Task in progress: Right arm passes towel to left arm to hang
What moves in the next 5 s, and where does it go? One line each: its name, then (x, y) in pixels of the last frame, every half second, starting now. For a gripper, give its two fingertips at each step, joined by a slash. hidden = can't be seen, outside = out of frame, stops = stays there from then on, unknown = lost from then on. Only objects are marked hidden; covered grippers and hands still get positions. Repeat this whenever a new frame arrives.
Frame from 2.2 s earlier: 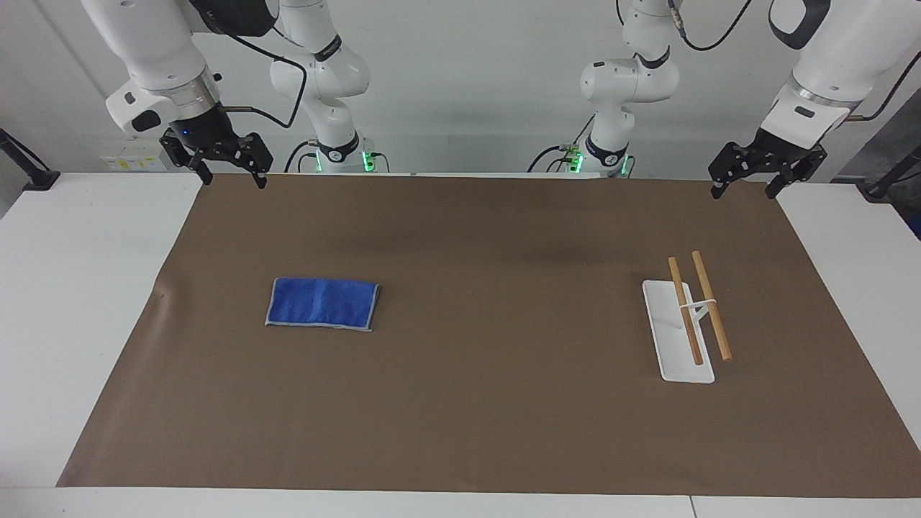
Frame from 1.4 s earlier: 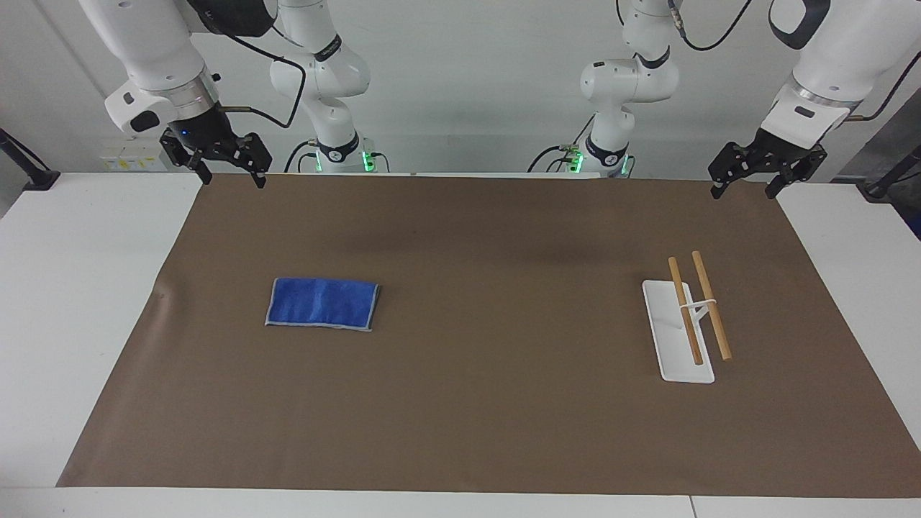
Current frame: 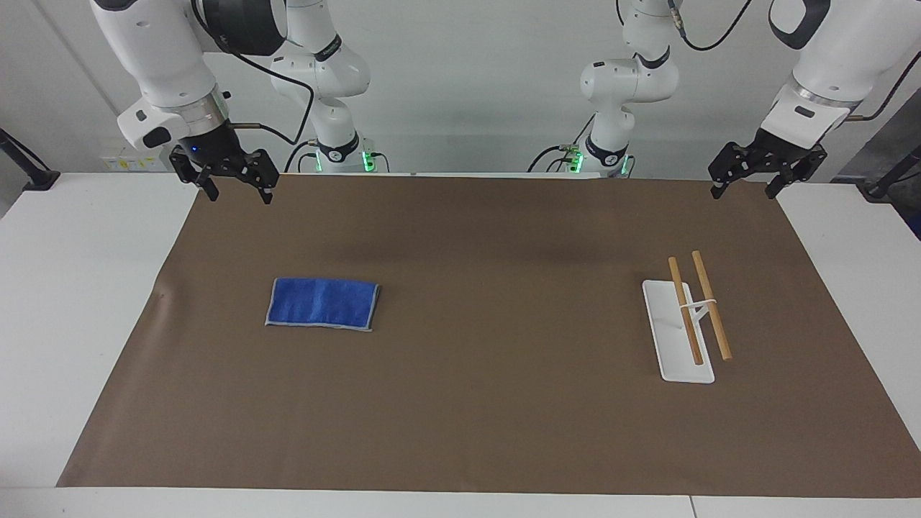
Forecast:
blue towel: (322, 304) (322, 304) (322, 304) (322, 304) (322, 304) (322, 304) (323, 306) (333, 309) (356, 307) (392, 292) (439, 261)
robot's right gripper: (218, 198)/(267, 201) (262, 258)/(307, 258) (291, 298)/(333, 296) (302, 302)/(340, 301) (303, 305)/(341, 304) (303, 305)/(341, 304) (315, 309)/(331, 308) (327, 308)/(328, 308) (344, 299)/(346, 298) (380, 285)/(381, 285) (423, 250)/(424, 250)

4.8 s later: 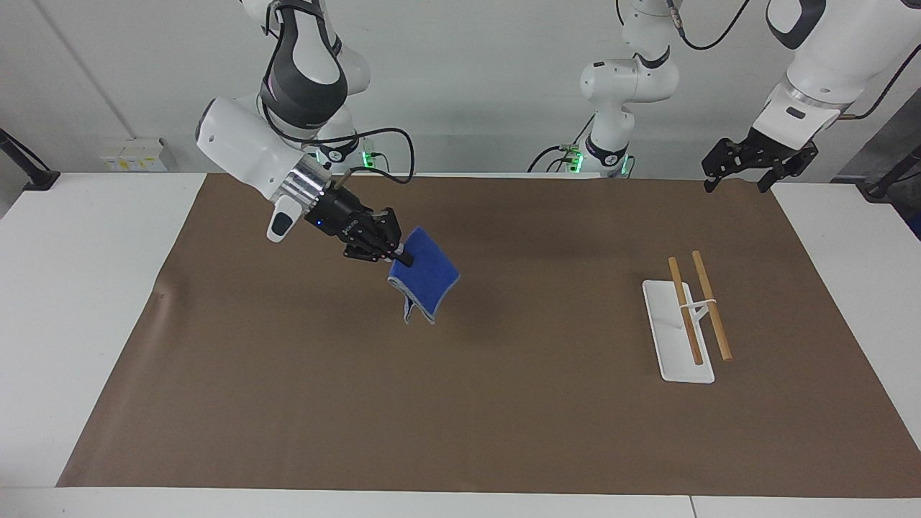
blue towel: (424, 273) (465, 240) (502, 230) (510, 228) (511, 225) (515, 222) (525, 230) (545, 244) (585, 262) (646, 287) (682, 306)
robot's left gripper: (711, 188)/(761, 188) (680, 195)/(726, 196) (625, 210)/(654, 209) (572, 215)/(585, 209) (546, 224)/(548, 215) (531, 224)/(529, 215) (537, 225)/(537, 224) (554, 232)/(554, 232) (602, 250)/(602, 250) (662, 276)/(661, 275) (707, 296)/(707, 296)
robot's right gripper: (409, 264)/(410, 263) (446, 234)/(447, 233) (489, 218)/(489, 217) (492, 221)/(492, 220) (492, 218)/(492, 217) (498, 213)/(498, 212) (498, 213)/(498, 212) (484, 228)/(487, 208) (446, 258)/(468, 238) (368, 287)/(405, 274) (313, 285)/(359, 276)

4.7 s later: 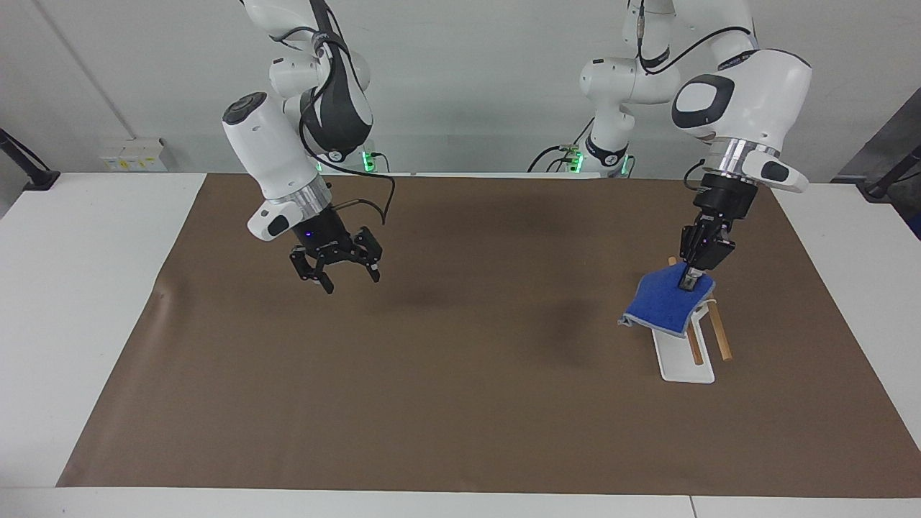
blue towel: (668, 299) (697, 312) (713, 316) (715, 316) (711, 316) (699, 317) stops
robot's left gripper: (685, 288)/(685, 288) (722, 302)/(721, 302) (752, 309)/(751, 309) (763, 307)/(762, 307) (766, 305)/(760, 302) (799, 297)/(758, 283) (772, 281)/(741, 262) (702, 269)/(708, 249) (687, 244)/(724, 235) (692, 219)/(742, 217) (685, 195)/(736, 197)
robot's right gripper: (333, 290)/(375, 280) (298, 271)/(345, 264) (248, 245)/(297, 243) (200, 194)/(251, 197) (196, 186)/(246, 190) (195, 190)/(246, 193) (205, 196)/(254, 199) stops

